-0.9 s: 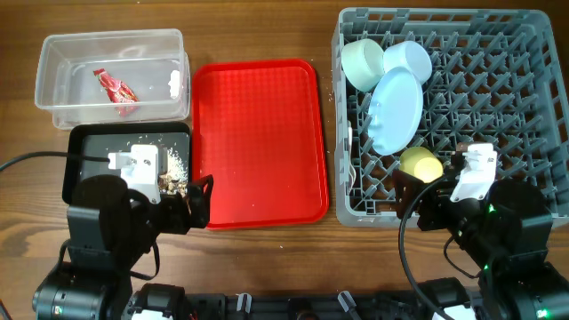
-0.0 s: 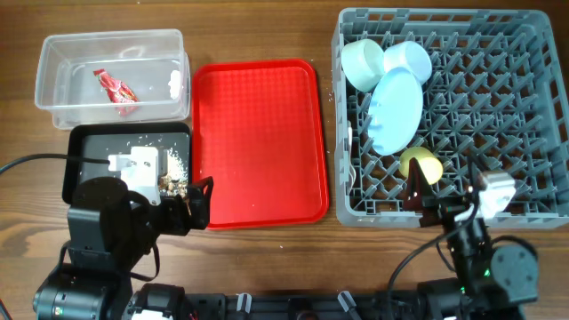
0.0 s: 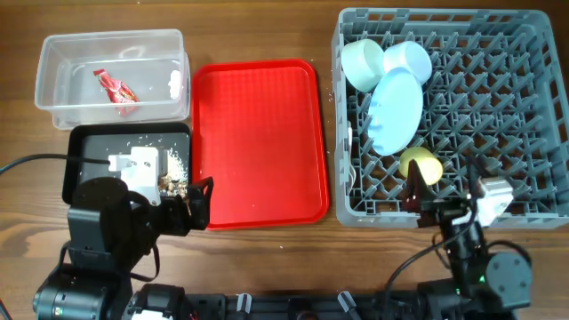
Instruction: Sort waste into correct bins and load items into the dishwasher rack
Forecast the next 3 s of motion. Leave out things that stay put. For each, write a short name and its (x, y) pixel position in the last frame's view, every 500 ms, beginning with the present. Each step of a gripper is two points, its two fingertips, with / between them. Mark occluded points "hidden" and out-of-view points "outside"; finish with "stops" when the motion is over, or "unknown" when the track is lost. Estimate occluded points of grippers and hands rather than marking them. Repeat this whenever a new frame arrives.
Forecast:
robot's right gripper: (412, 161)/(465, 154) (393, 166)/(440, 161) stops

